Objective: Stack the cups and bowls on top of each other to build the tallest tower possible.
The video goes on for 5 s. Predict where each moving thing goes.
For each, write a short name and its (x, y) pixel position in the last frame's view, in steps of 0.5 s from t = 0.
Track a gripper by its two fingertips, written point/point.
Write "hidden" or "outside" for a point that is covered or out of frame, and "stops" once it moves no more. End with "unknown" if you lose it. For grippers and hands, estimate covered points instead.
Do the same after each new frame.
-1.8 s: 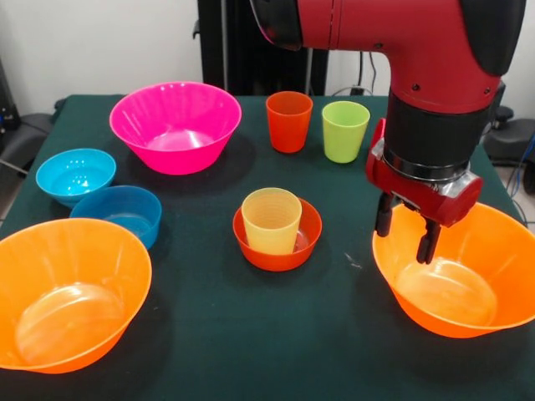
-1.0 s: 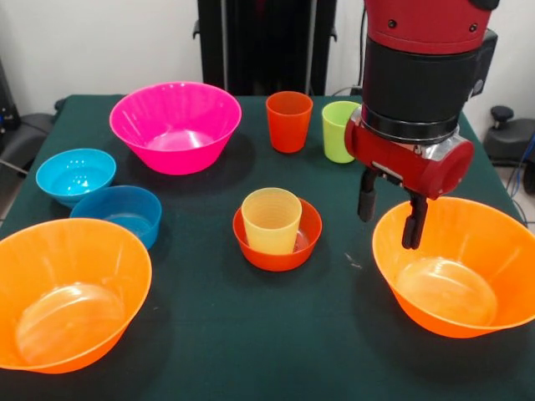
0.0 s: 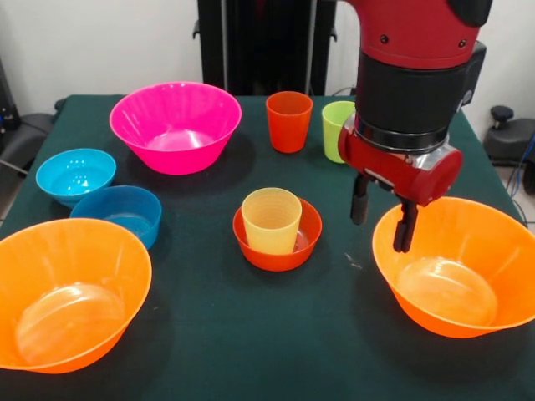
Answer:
gripper: (390, 249)/(359, 228) (355, 251)/(328, 230) (356, 252)/(329, 232) (379, 250)/(350, 231) (397, 232)/(364, 214) (403, 213)/(368, 196) (391, 211)/(358, 194) (381, 211)/(349, 195) (395, 226)/(361, 214) (413, 237)/(379, 227) (410, 248)/(378, 240)

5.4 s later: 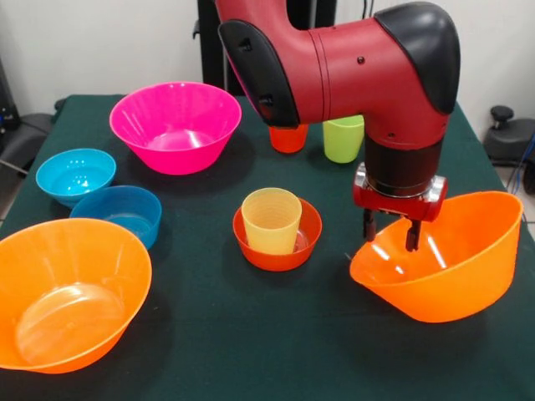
large orange bowl: (440, 257) (436, 255) (442, 262) (457, 280) (466, 289) (466, 289) (461, 284) (449, 269) (447, 264) (459, 274) (459, 274)
gripper: (407, 250)/(376, 242) (409, 250)/(378, 242) (415, 248)/(384, 241) (439, 236)/(406, 229) (446, 229)/(410, 222) (426, 237)/(392, 228) (396, 240)/(364, 229) (372, 244)/(342, 233) (370, 248)/(341, 235) (390, 234)/(359, 221) (401, 220)/(368, 207)

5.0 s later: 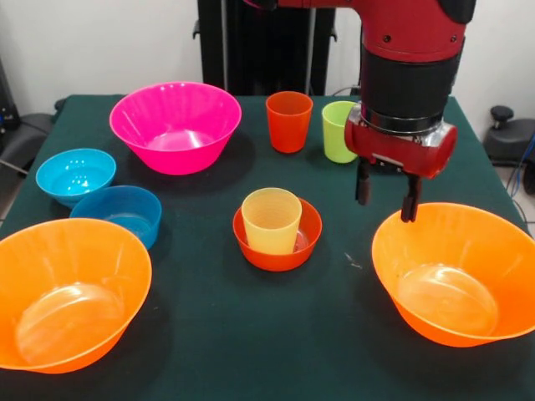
gripper: (403, 222)/(370, 209) (418, 250)/(384, 237) (404, 253)/(372, 240) (389, 251)/(359, 237) (389, 251)/(358, 237) (383, 252)/(352, 238) (370, 255)/(340, 240) (367, 261)/(338, 246) (381, 259)/(352, 245) (405, 254)/(377, 242) (419, 255)/(389, 244)

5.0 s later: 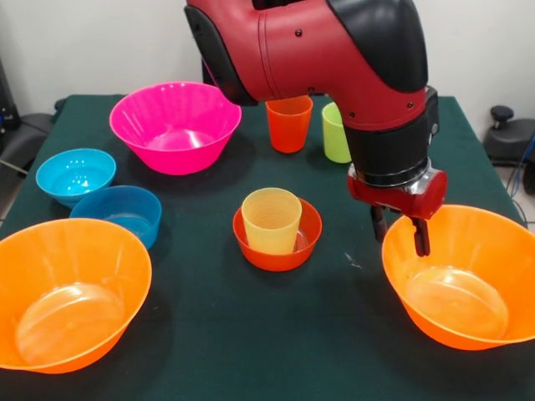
large orange bowl: (468, 277) (469, 277) (473, 276) (483, 275) (490, 269) (482, 263) (440, 270) (420, 271) (427, 249) (413, 218) (370, 195)
gripper: (417, 254)/(387, 244) (425, 255)/(395, 246) (415, 255)/(391, 248) (418, 252)/(418, 252) (433, 246)/(433, 246) (416, 232)/(416, 232) (374, 224)/(374, 224) (353, 222)/(353, 222) (363, 204)/(363, 204) (355, 171)/(355, 171) (326, 151)/(326, 151)

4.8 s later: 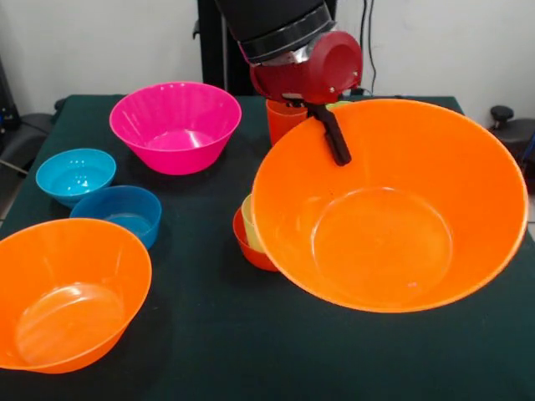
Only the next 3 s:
large orange bowl: (390, 206) (351, 185) (345, 191) (385, 167) (386, 145) (364, 134) (359, 137)
gripper: (349, 169)/(349, 169) (320, 146)/(320, 146) (296, 158)/(296, 158) (310, 152)/(310, 152) (312, 126)/(312, 126) (295, 108)/(295, 108) (292, 108)/(292, 108)

